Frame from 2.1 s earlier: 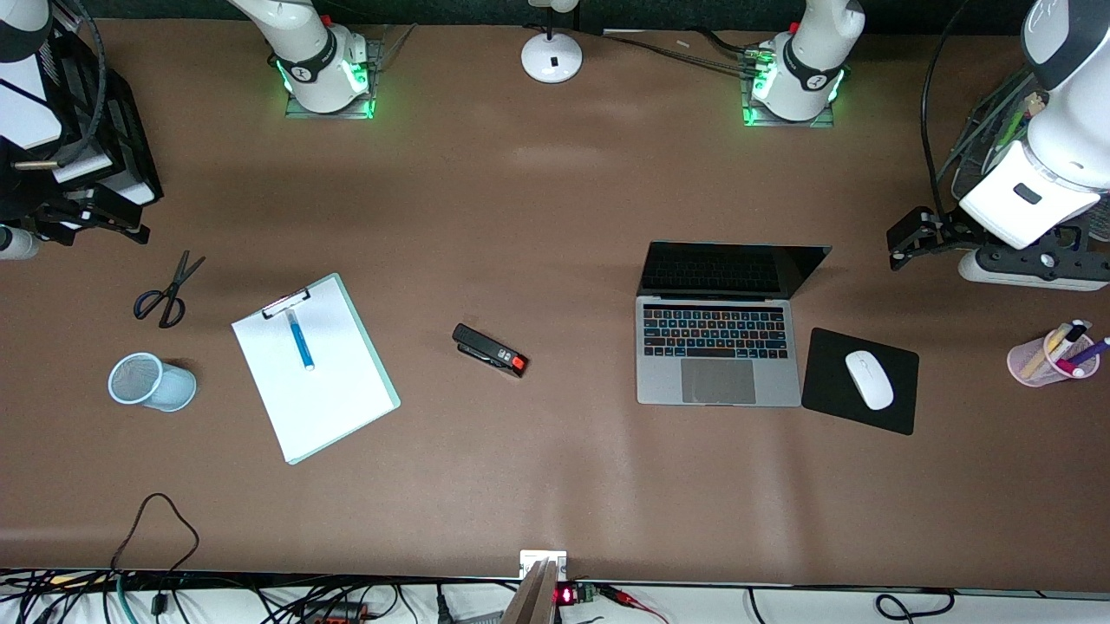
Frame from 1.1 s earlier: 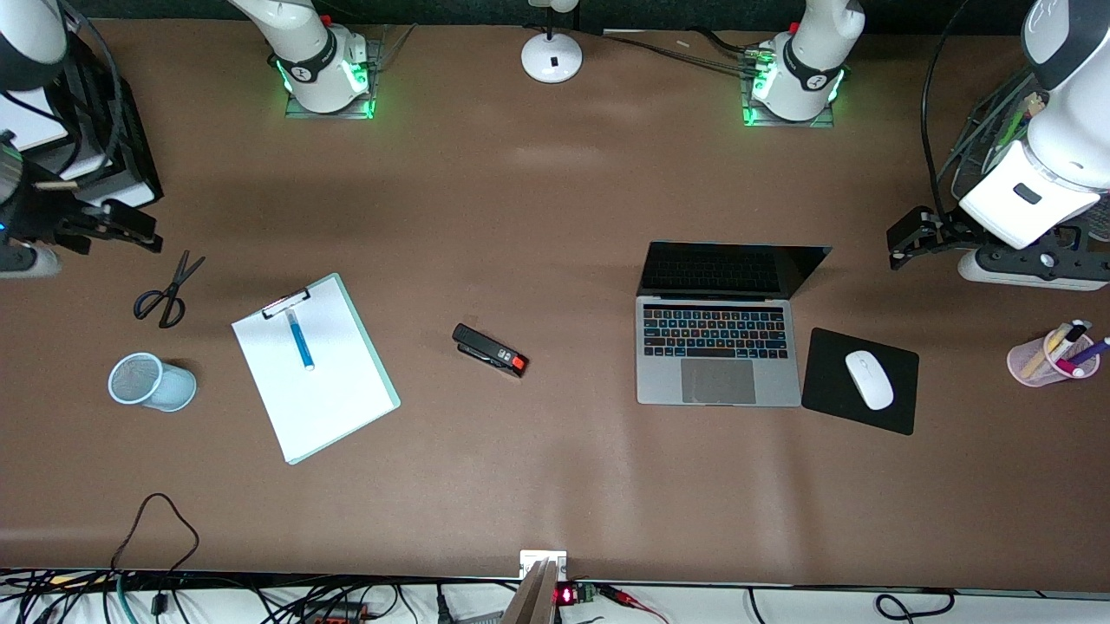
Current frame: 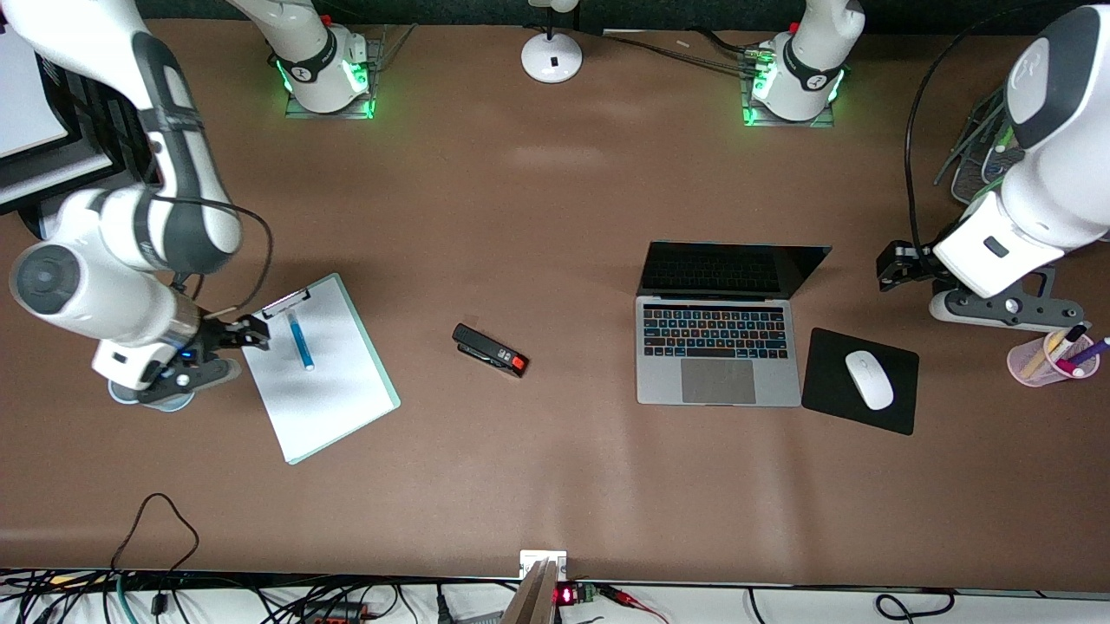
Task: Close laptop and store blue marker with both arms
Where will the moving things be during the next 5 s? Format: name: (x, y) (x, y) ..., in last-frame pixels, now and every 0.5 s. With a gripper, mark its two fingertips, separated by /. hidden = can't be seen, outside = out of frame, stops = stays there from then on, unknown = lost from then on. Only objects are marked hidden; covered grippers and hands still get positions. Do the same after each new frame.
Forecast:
blue marker: (300, 338) (300, 338) (300, 338) (300, 338) (300, 338) (269, 342) (216, 348) (172, 356) (140, 364) (118, 370) (120, 374)
silver laptop: (723, 324) (723, 324) (723, 324) (723, 324) (723, 324) (722, 331) (719, 344) stops
robot's left gripper: (880, 287)/(933, 292) (888, 265)/(889, 265) (804, 236)/(805, 236) (747, 207)/(748, 207) (733, 221)/(733, 221) (737, 261)/(737, 261) (750, 300)/(750, 300) (736, 338)/(736, 338) (727, 377)/(727, 377) (707, 388)/(708, 388) (713, 396)/(714, 396)
robot's right gripper: (215, 361)/(262, 346) (257, 379)/(292, 359) (282, 376)/(307, 360) (298, 370)/(314, 359) (303, 367)/(310, 362) (301, 370)/(308, 365) (255, 386)/(263, 381) (196, 388)/(206, 381) (154, 390)/(163, 382) (123, 387)/(130, 378) (123, 385)/(130, 376)

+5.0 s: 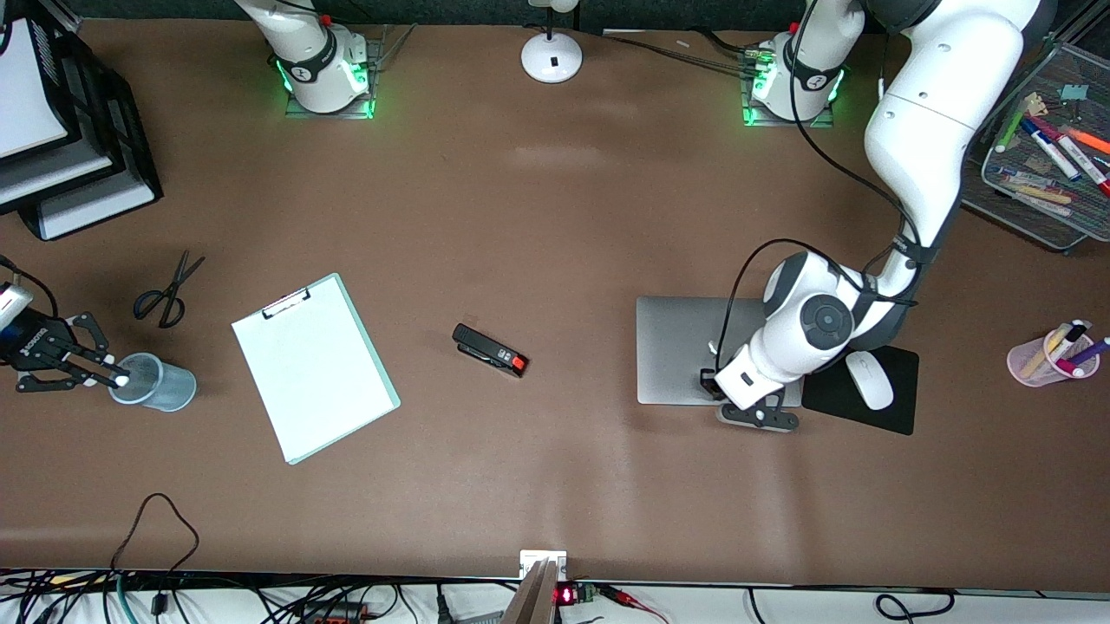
blue marker: (120, 374) (130, 385) (148, 384) stops
robot's left gripper: (714, 396)/(714, 396) (768, 391)/(769, 391) (840, 342)/(869, 344) (873, 309)/(943, 312) (880, 309)/(951, 312) (887, 305)/(959, 315) (899, 305)/(972, 316) (898, 298)/(971, 310) (927, 281)/(1001, 288) (936, 254)/(1009, 260) (930, 248)/(1003, 255)
robot's right gripper: (123, 385)/(130, 376) (134, 396)/(141, 386) (106, 407)/(139, 365) (94, 404)/(132, 363) (118, 383)/(170, 357) (123, 317)/(186, 309) (71, 247)/(141, 241) (54, 208)/(127, 202) stops

